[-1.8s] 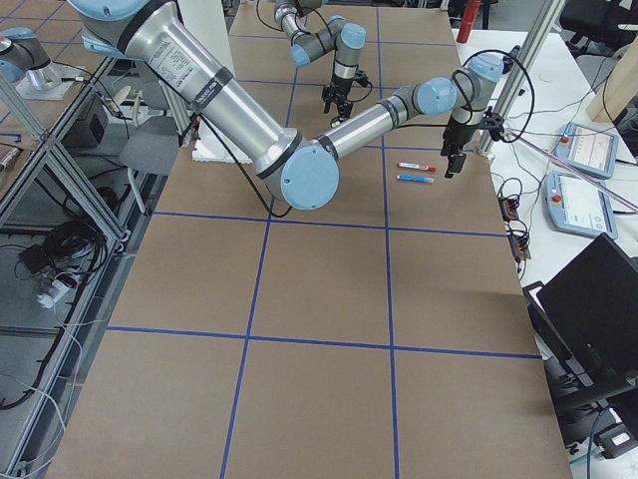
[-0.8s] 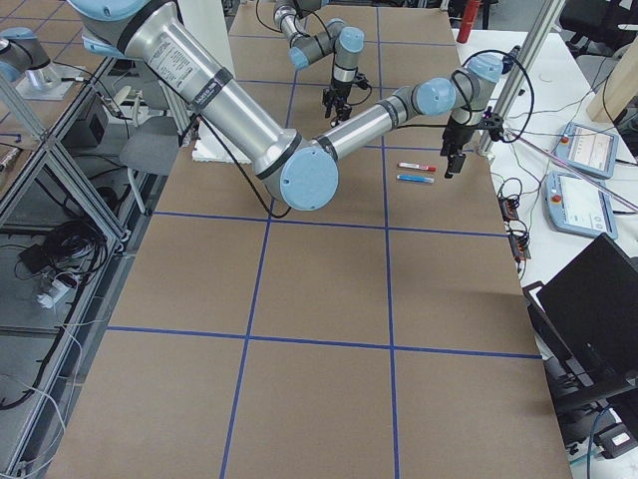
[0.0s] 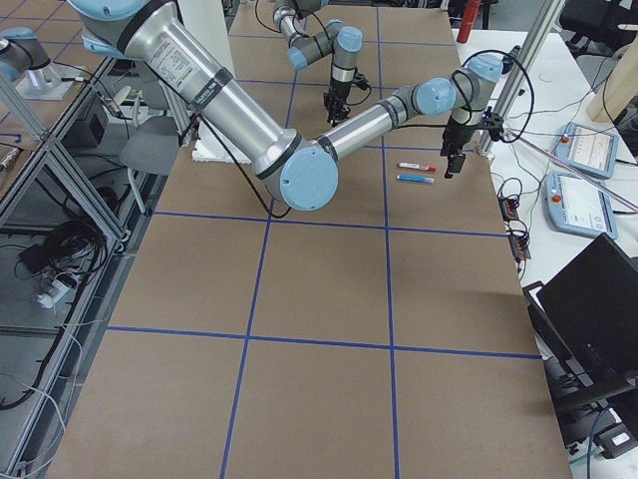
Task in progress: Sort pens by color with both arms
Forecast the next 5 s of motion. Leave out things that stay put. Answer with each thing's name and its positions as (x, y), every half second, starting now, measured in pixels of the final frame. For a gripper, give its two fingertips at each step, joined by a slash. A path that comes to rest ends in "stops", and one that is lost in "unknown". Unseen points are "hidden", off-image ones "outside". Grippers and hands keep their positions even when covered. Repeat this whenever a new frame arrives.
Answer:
green marker: hidden hidden (343, 129) (345, 113) (348, 94) hidden hidden hidden hidden (428, 136) (427, 139)
robot's left gripper: (329, 123)/(333, 127) (330, 123)/(332, 126) (329, 120)/(331, 123) (325, 108)/(328, 110) (333, 84)/(335, 86) (352, 78)/(353, 79) (373, 87)/(373, 89) (396, 112)/(396, 114) (408, 128)/(409, 130) (411, 134)/(411, 137) (410, 136)/(410, 139)

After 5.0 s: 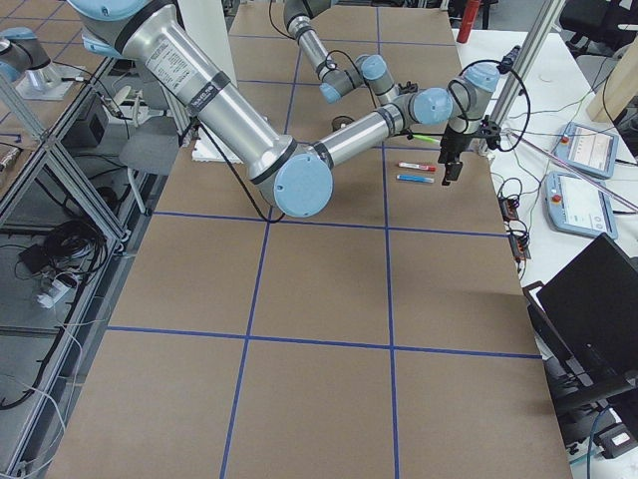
green marker: (427, 139) (423, 144) (419, 149) stops
robot's left gripper: (410, 136)/(410, 139) (409, 133)/(410, 142) (412, 124)/(413, 136) (409, 101)/(411, 111) (402, 70)/(401, 81) (397, 46)/(394, 56) (394, 25)/(390, 35) (394, 10)/(388, 20) (390, 7)/(384, 17) stops
robot's right gripper: (440, 164)/(444, 184) (440, 163)/(444, 184) (440, 156)/(445, 176) (437, 142)/(443, 163) (426, 123)/(433, 144) (404, 112)/(409, 133) (382, 107)/(385, 128) (361, 106)/(364, 125) (348, 107)/(351, 122) (343, 118)/(347, 130) (341, 123)/(345, 132)

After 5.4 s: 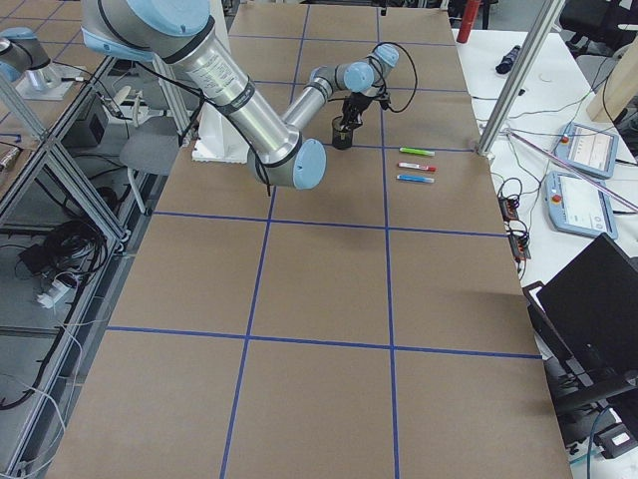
yellow marker: (343, 135) (344, 133) (345, 120) (346, 106) (354, 95) (372, 89) (388, 103) (403, 116) (419, 130) (415, 134) (412, 136)
robot's right gripper: (341, 126)/(343, 131) (341, 124)/(342, 128) (339, 118)/(341, 122) (339, 103)/(340, 107) (349, 78)/(349, 81) (371, 77)/(371, 80) (396, 89)/(395, 92) (407, 106)/(406, 109) (407, 123)/(406, 126) (401, 129)/(400, 131) (399, 130)/(398, 132)

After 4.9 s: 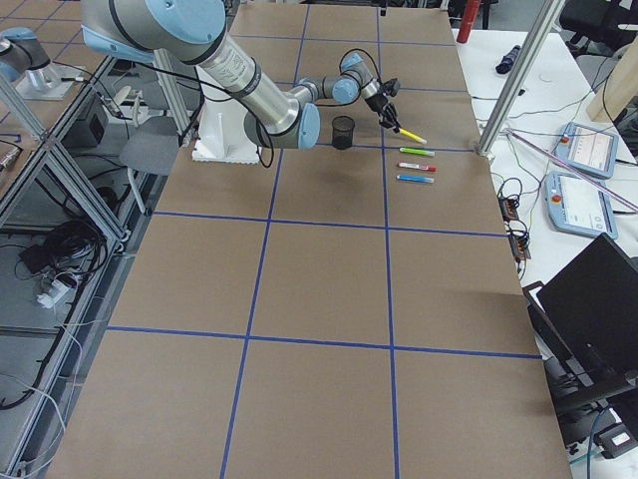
robot's left gripper: (387, 6)/(382, 16) (387, 6)/(382, 16) (387, 6)/(382, 16) (387, 6)/(382, 16) (387, 6)/(382, 16) (389, 0)/(384, 11) outside outside outside outside outside
robot's right gripper: (399, 130)/(398, 132) (400, 129)/(399, 132) (401, 124)/(398, 132) (408, 119)/(404, 131) (427, 124)/(426, 137) (444, 133)/(448, 149) (452, 163)/(461, 185) (443, 211)/(458, 238) (410, 273)/(423, 306) (374, 311)/(382, 347) (365, 310)/(369, 347)

